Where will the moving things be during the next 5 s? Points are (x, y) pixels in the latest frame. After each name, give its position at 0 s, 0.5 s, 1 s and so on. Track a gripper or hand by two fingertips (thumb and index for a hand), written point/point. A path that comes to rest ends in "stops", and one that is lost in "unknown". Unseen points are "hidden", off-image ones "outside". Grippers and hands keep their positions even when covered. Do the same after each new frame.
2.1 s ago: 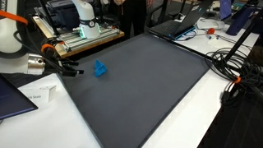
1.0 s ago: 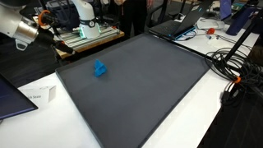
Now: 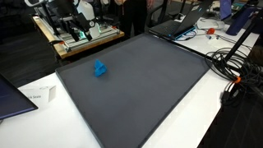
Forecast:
crumpled blue cloth: (100, 68) (100, 68) (100, 68) (100, 68) (100, 68) (100, 68) (100, 68) (100, 68) (100, 69) (100, 66) (101, 52)
gripper: (78, 41)/(90, 41) (80, 40)/(97, 42) (83, 40)/(101, 42) (88, 45)/(105, 44) (91, 51)/(105, 49) (93, 60)/(104, 55) (95, 69)/(103, 62) (98, 75)/(103, 66) (99, 77)/(102, 68) (99, 75)/(100, 71) (95, 66)/(95, 65)

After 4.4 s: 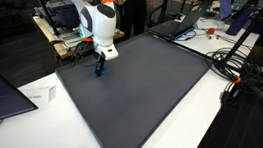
crumpled blue cloth: (99, 69) (101, 55) (102, 41) (111, 28) (122, 14) (132, 2) hidden hidden hidden hidden hidden
gripper: (99, 76)/(101, 70) (96, 69)/(96, 69) (98, 48)/(98, 48) (113, 26)/(113, 26) (128, 6)/(128, 6) (129, 5)/(129, 5) outside outside outside outside outside

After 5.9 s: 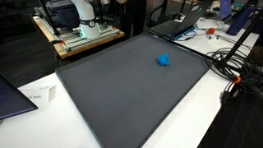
gripper: outside outside outside outside/(177, 4) (171, 3)/(174, 9) (171, 16)/(170, 21) (174, 28)/(169, 32) (175, 36)/(168, 39) (172, 40)/(166, 42) (172, 43)/(165, 45) (172, 47)/(164, 48)

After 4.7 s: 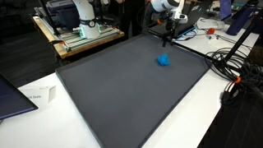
human hand on the right: (145, 2)/(147, 5) (146, 2)/(147, 5) (146, 2)/(148, 5) (147, 1)/(148, 4) (147, 1)/(149, 4) (147, 1)/(150, 4) (146, 2)/(151, 6) (146, 3)/(148, 10) (144, 4)/(145, 12) (139, 5)/(140, 13) (133, 5)/(135, 13)
gripper: (172, 45)/(165, 46) (172, 47)/(164, 48) (173, 44)/(167, 44) (176, 43)/(170, 40) (174, 44)/(171, 41) (175, 43)/(172, 40) (176, 46)/(175, 41) (174, 51)/(175, 46) (170, 55)/(175, 48) (170, 58)/(177, 51) (168, 63)/(176, 56)

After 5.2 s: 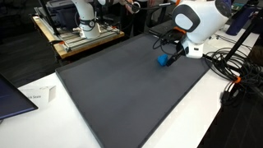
human hand on the right: (131, 5)/(132, 13) (130, 4)/(131, 10) (141, 3)/(142, 8) (148, 3)/(149, 7) (147, 3)/(149, 7) (147, 3)/(148, 7) outside outside (148, 4)/(149, 8) stops
gripper: (167, 65)/(175, 58) (166, 67)/(174, 58) (167, 70)/(174, 59) (166, 74)/(172, 63) (164, 71)/(170, 59) (161, 66)/(168, 53) (157, 62)/(163, 50) (149, 57)/(156, 45) (149, 51)/(156, 41) (147, 49)/(154, 41) (142, 50)/(150, 44)

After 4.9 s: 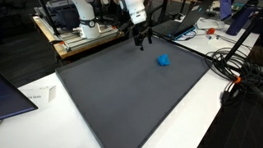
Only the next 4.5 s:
gripper: (143, 50)/(151, 44) (144, 49)/(151, 43) (154, 41)/(160, 36) (160, 32)/(166, 29) (160, 28)/(166, 27) (161, 25)/(167, 26) (164, 27)/(171, 28) (168, 35)/(175, 35) (170, 41)/(176, 41) (172, 45)/(177, 42)

